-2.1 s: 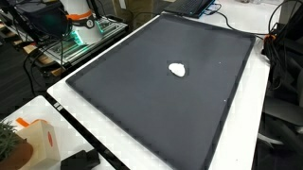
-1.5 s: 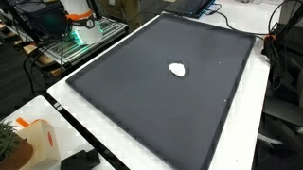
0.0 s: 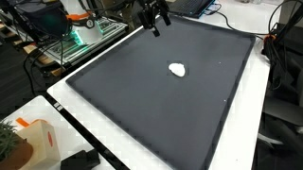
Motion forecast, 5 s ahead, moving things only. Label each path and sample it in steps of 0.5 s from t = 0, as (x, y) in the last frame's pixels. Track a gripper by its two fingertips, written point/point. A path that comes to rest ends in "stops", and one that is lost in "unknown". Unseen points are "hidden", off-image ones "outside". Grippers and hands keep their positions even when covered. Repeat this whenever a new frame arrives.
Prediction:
gripper: (159, 35)/(169, 25) (164, 43)/(173, 33) (162, 49)/(172, 39) (163, 56)/(174, 46) (164, 60)/(175, 50) (167, 60)/(178, 50) (167, 62)/(179, 52) (167, 63)/(179, 53) (164, 66)/(177, 56) (167, 64)/(179, 53) (171, 62)/(183, 52)

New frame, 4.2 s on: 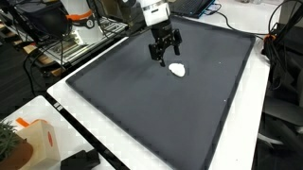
gripper: (164, 66)/(177, 55) (167, 65)/(180, 54) (174, 58)/(188, 49) (179, 56)/(193, 48) (178, 61)/(193, 52) (171, 62)/(188, 54) (176, 62)/(193, 54) (174, 64)/(191, 56) (172, 69)/(189, 62) (181, 68)/(198, 57) (186, 62)/(206, 51)

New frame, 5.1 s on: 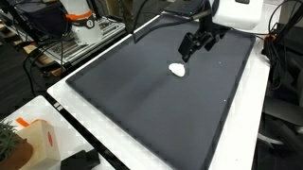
gripper: (184, 61)/(205, 51) (171, 54)/(193, 47) (171, 54)/(193, 47) (169, 49)/(190, 42) (161, 31)/(179, 24) (152, 23)/(168, 15) (154, 25)/(169, 17) (142, 14)/(155, 3) (143, 13)/(155, 2) (147, 8)/outside (150, 6)/outside

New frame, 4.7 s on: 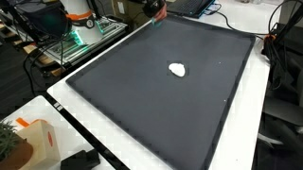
teal scoop with black grip: (156, 14) (156, 13) (157, 13) (157, 13) (157, 13) (157, 16) (161, 16) (165, 16) (169, 17) (172, 23) (172, 34)
gripper: (148, 7)/outside (151, 6)/outside (153, 5)/outside (154, 5)/outside (154, 5)/outside (154, 5)/outside (154, 8)/(161, 3) (159, 4)/outside (166, 0)/outside (170, 3)/outside (167, 24)/(175, 20)

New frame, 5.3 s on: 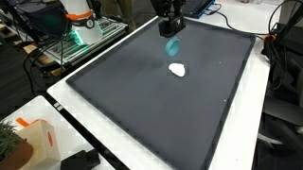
white lump of dough: (177, 69) (177, 69) (177, 69) (177, 69) (177, 69) (177, 69) (178, 70) (179, 71) (181, 70) (183, 69) (184, 69)
teal scoop with black grip: (172, 39) (174, 43) (175, 48) (177, 54) (178, 56) (180, 57) (182, 58) (185, 58) (187, 57) stops
gripper: (169, 27)/(177, 22) (170, 31)/(177, 26) (173, 38)/(180, 33) (177, 45)/(184, 40) (179, 47)/(186, 43) (184, 50)/(190, 46) (186, 51)/(192, 47) (192, 49)/(198, 45) (198, 37)/(204, 34) (197, 51)/(202, 47) (194, 50)/(199, 46)

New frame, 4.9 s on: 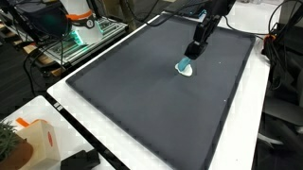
white lump of dough: (184, 69) (183, 69) (182, 68) (180, 68) stops
teal scoop with black grip: (189, 57) (186, 56) (181, 47) (176, 36) (171, 26) (163, 14) (156, 5) (153, 4) hidden hidden hidden
gripper: (195, 50)/(200, 46) (189, 48)/(195, 44) (173, 40)/(181, 35) (181, 18)/(188, 12) (177, 18)/(184, 12) outside outside outside outside (141, 8)/outside (139, 25)/(151, 15)

